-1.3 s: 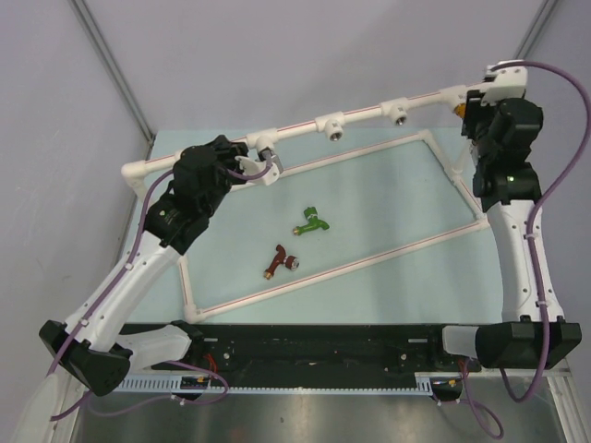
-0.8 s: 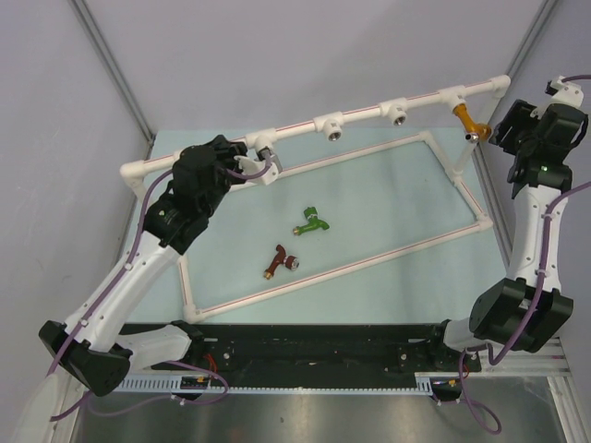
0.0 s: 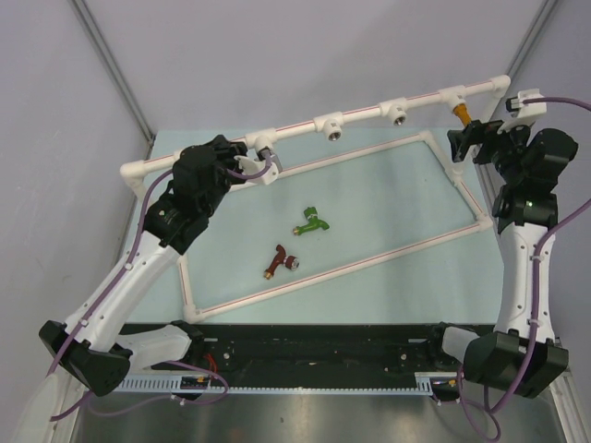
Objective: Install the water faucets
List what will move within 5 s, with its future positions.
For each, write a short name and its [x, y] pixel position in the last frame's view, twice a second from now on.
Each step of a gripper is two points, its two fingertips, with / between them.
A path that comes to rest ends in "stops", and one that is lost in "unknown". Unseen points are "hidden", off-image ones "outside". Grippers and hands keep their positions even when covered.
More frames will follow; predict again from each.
orange faucet with chrome knob: [472, 125] [463, 126] [457, 125] [458, 126] [459, 128] [460, 128] [460, 128] [460, 126] [458, 121] [460, 117] [462, 112]
robot's right gripper: [451, 131]/[489, 124] [451, 132]/[470, 129] [450, 124]/[452, 129] [464, 111]/[453, 128] [472, 126]/[474, 143] [470, 134]/[500, 143] [461, 147]/[507, 137] [459, 149]/[498, 131] [462, 134]/[484, 125] [462, 138]/[469, 137] [465, 130]/[468, 136]

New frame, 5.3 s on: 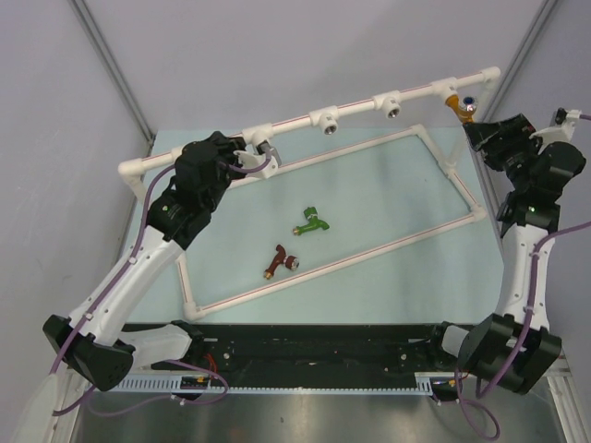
robot's left gripper: [220, 135]/[225, 145] [220, 135]/[225, 145] [220, 135]/[225, 145] [221, 134]/[226, 143] [220, 130]/[225, 140] [221, 133]/[226, 143] [230, 127]/[251, 157] [66, 131]/[129, 139] [103, 218]/[146, 214] [133, 226]/[174, 219] [139, 225]/[179, 219]
robot's right gripper: [467, 123]/[482, 136] [456, 107]/[496, 100] [452, 114]/[482, 110] [457, 109]/[468, 108] [455, 100]/[464, 101] [473, 99]/[508, 108] [501, 145]/[550, 156] [500, 178]/[543, 189] [469, 205]/[509, 212] [463, 206]/[502, 213] [465, 205]/[501, 213]

